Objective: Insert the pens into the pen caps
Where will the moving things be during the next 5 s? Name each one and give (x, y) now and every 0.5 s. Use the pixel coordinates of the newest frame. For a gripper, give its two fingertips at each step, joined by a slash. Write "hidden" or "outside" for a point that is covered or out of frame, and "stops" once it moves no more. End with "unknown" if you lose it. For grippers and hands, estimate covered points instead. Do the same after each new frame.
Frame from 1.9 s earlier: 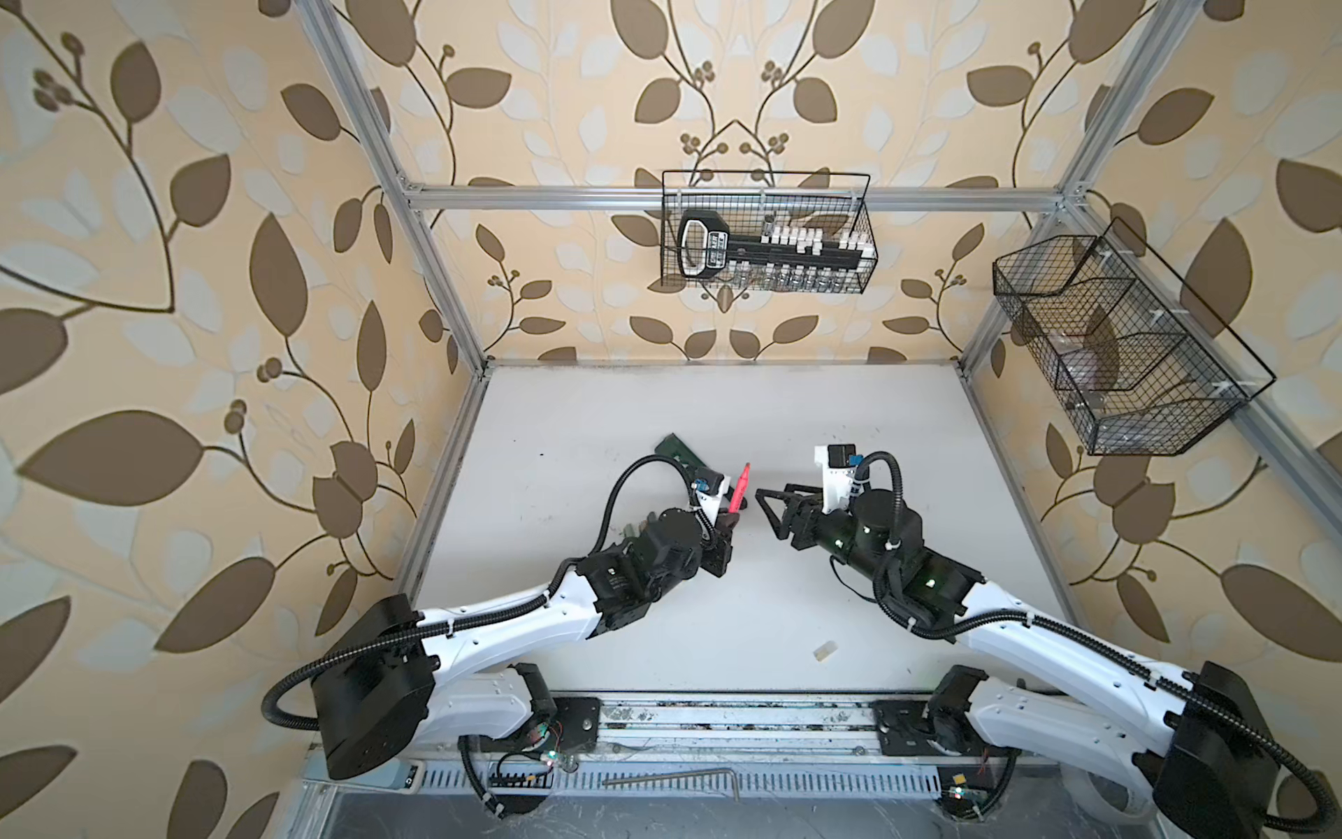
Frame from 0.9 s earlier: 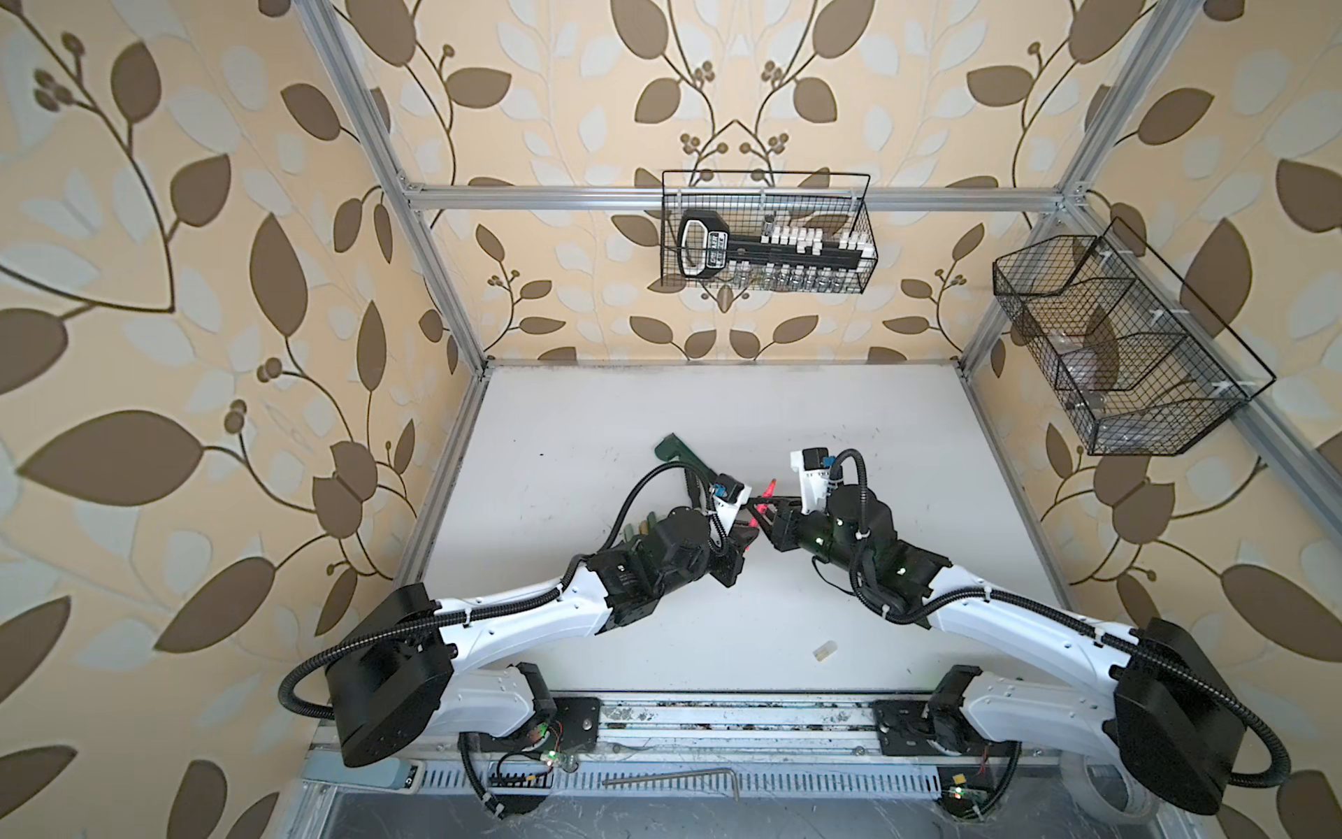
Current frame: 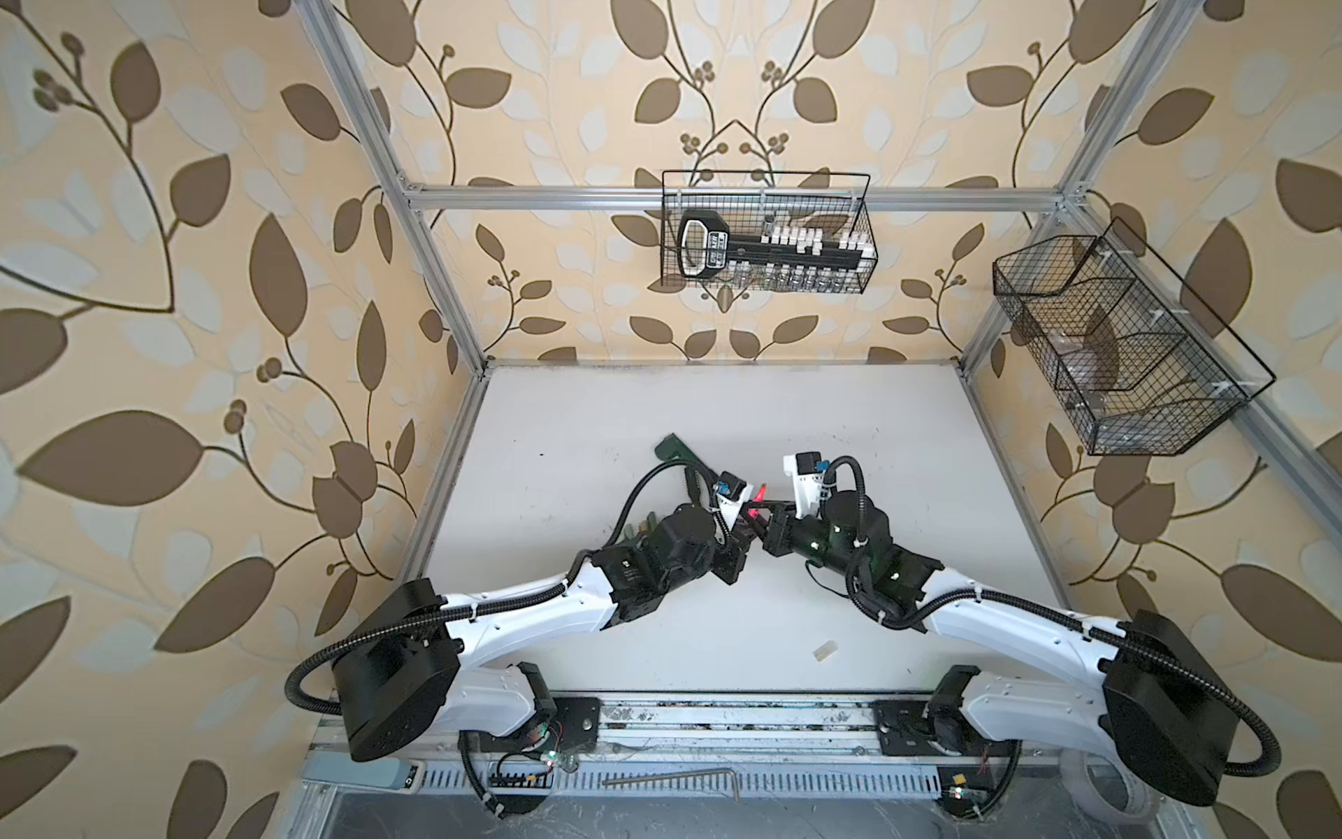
pink highlighter pen: (753, 512) (728, 497) (711, 493) (709, 489) (707, 487) (707, 487) (710, 490) (719, 494) (730, 501) stops
translucent pink pen cap: (824, 650) (824, 650) hidden hidden hidden hidden hidden hidden (814, 562) (795, 516) (774, 485)
robot's left gripper: (752, 529)/(754, 530) (728, 509)/(733, 512) (713, 504)/(719, 506) (712, 501)/(717, 503) (711, 499)/(717, 502) (711, 499)/(717, 502) (713, 500)/(719, 503) (723, 507)/(729, 510) (732, 514)/(737, 517) stops
robot's right gripper: (740, 507)/(744, 506) (758, 515)/(781, 515) (809, 627)/(838, 626) (800, 663)/(832, 660) (799, 649)/(827, 646) (808, 645)/(829, 643) (809, 643)/(817, 642) (814, 625)/(820, 624) (814, 559)/(820, 560) (796, 512)/(801, 513) (777, 480)/(782, 480)

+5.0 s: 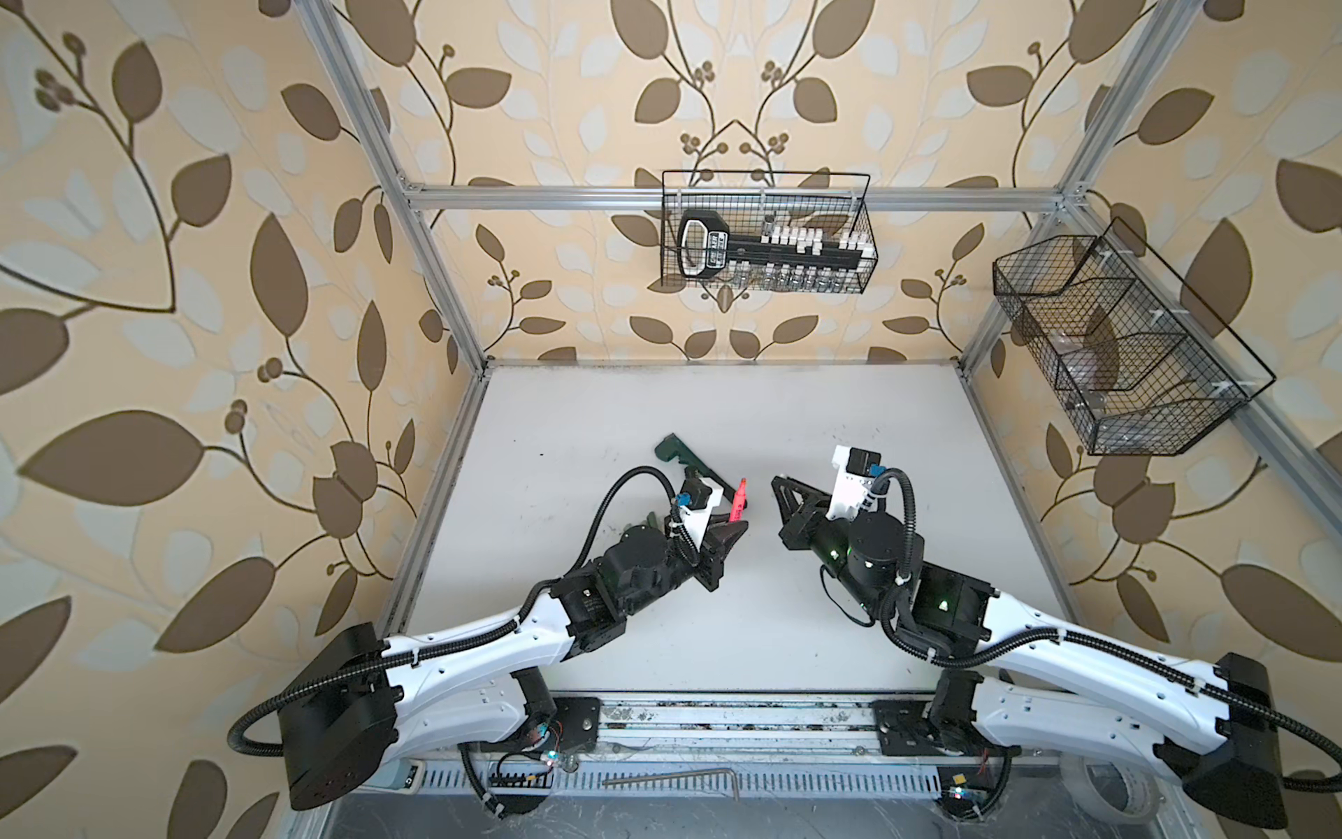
pink highlighter pen: (736, 508) (738, 510) (740, 512) (740, 512) (741, 516) (743, 525) (745, 536) stops
translucent pink pen cap: (774, 485) (755, 472) (751, 470) (752, 471) (749, 477) (750, 493) (754, 505) (756, 514) stops
robot's left gripper: (740, 520)/(745, 524) (741, 522)/(746, 526) (743, 524)/(748, 528) (745, 525)/(750, 529) (745, 525)/(750, 529) (743, 533)/(748, 538) (748, 543)/(753, 547) stops
robot's right gripper: (777, 480)/(782, 481) (755, 469)/(760, 469) (751, 466)/(755, 466) (754, 466)/(758, 466) (748, 470)/(752, 469) (749, 491)/(753, 490) (751, 503)/(755, 502) (760, 511)/(764, 509) (753, 536)/(768, 527) (765, 488)/(789, 483) (752, 486)/(773, 484)

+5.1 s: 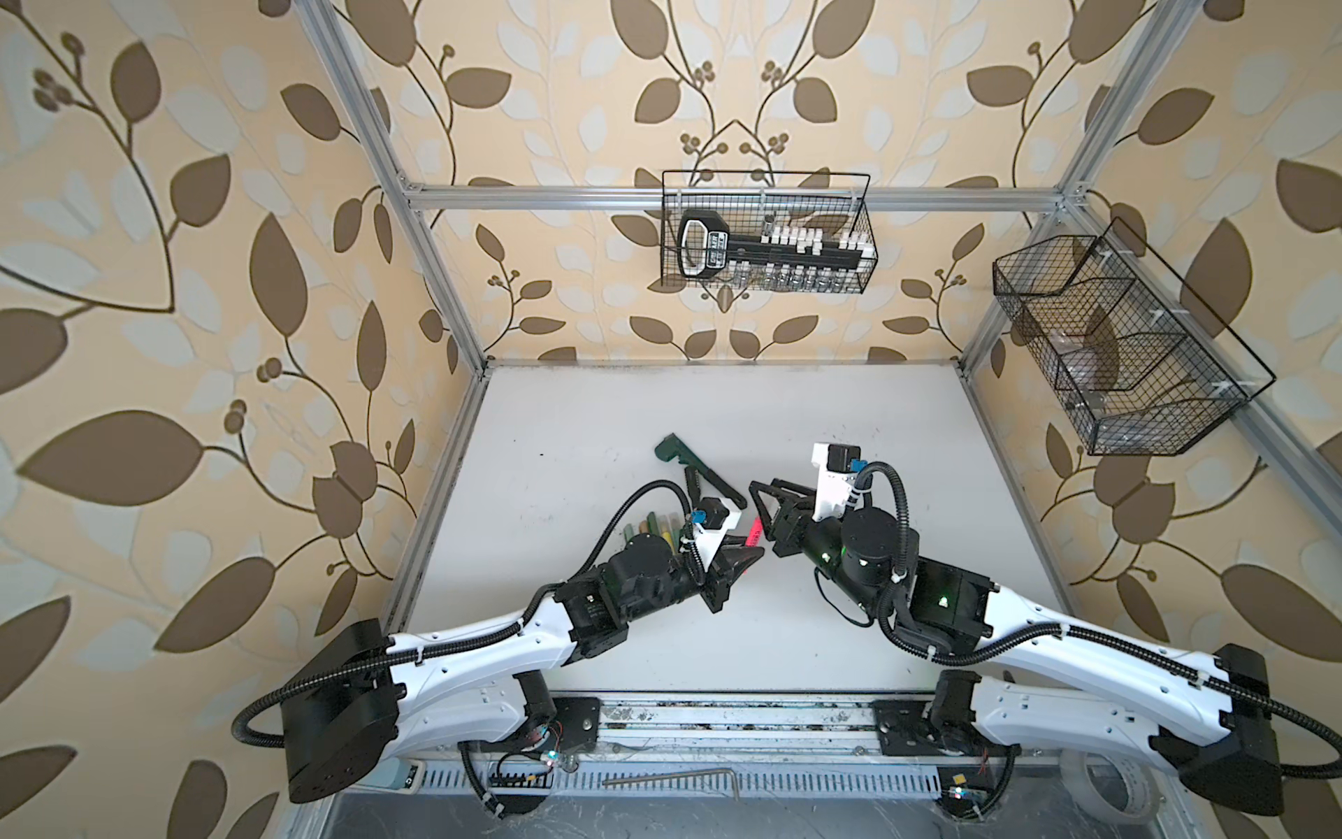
pink highlighter pen: (751, 537) (750, 549) (749, 565) (747, 568) (743, 568) (737, 569) (731, 571) (725, 575) stops
translucent pink pen cap: (759, 520) (757, 533) (757, 552) (755, 556) (753, 557) hidden hidden hidden hidden hidden hidden
robot's left gripper: (756, 544)/(760, 549) (755, 546)/(759, 551) (750, 569)/(753, 575) (746, 569)/(750, 575) (741, 567)/(744, 572) (742, 565)/(745, 572) (729, 566)/(733, 573) (729, 569)/(732, 576) (723, 577)/(726, 584) (726, 578)/(729, 586) (715, 578)/(718, 585)
robot's right gripper: (753, 485)/(772, 483) (749, 486)/(754, 486) (750, 521)/(755, 520) (749, 527)/(755, 526) (743, 525)/(748, 524) (750, 533)/(755, 531) (719, 532)/(725, 530) (722, 544)/(728, 541) (711, 551)/(717, 548) stops

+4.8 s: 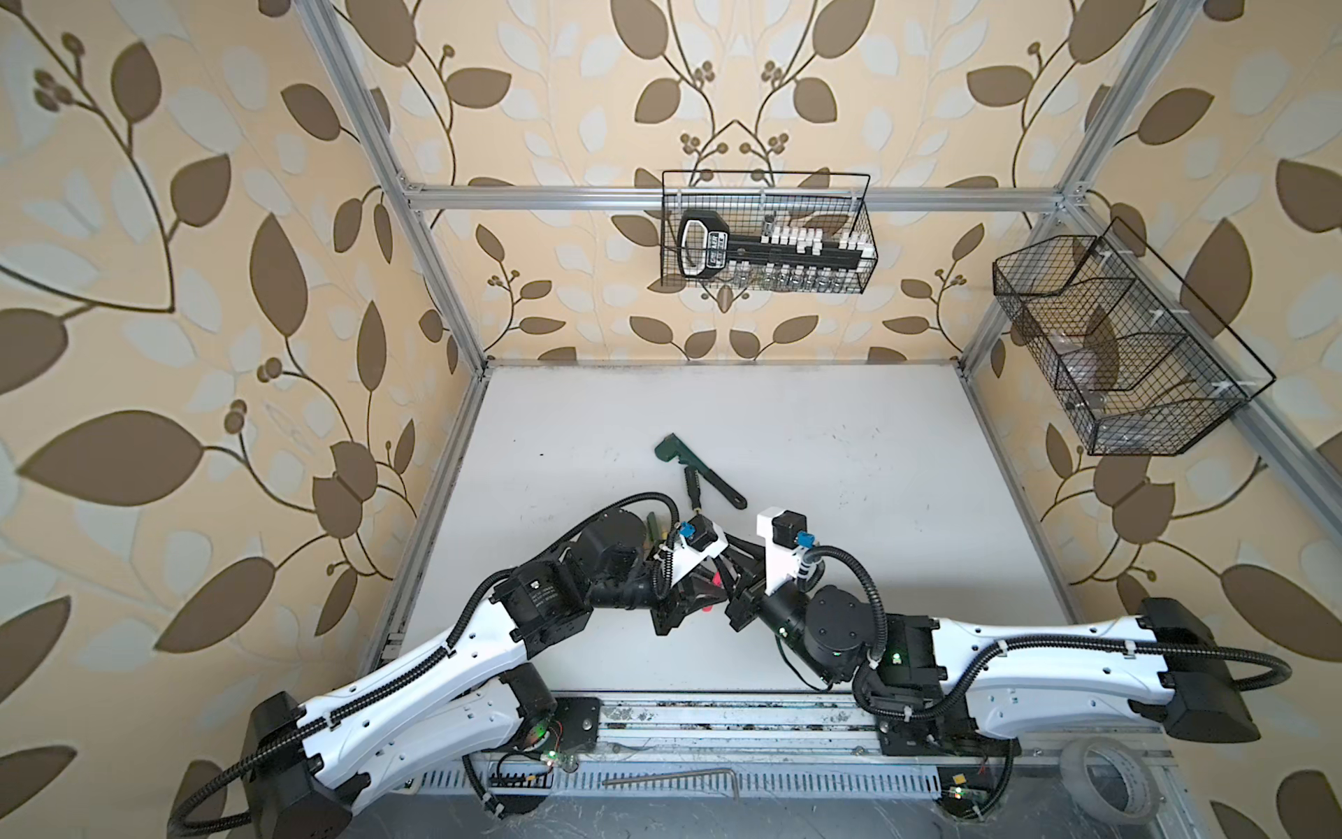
pink highlighter pen: (717, 579) (720, 571) (670, 509) (666, 508) hidden hidden (696, 541) stops
translucent pink pen cap: hidden (730, 560) (668, 494) (662, 490) hidden hidden hidden (690, 516) stops
robot's left gripper: (721, 575)/(724, 582) (722, 567)/(725, 574) (669, 485)/(675, 487) (662, 529)/(667, 528) (692, 537)/(698, 535) (687, 545)/(693, 544) (683, 544)/(694, 542) (656, 507)/(683, 503) (493, 532)/(542, 515) (489, 513)/(540, 491) (508, 501)/(558, 487)
robot's right gripper: (705, 552)/(711, 548) (716, 545)/(722, 542) (732, 532)/(756, 524) (886, 425)/(935, 453) (909, 484)/(966, 509) (910, 476)/(967, 500) (922, 473)/(979, 500) (924, 487)/(982, 512) (890, 480)/(946, 490) stops

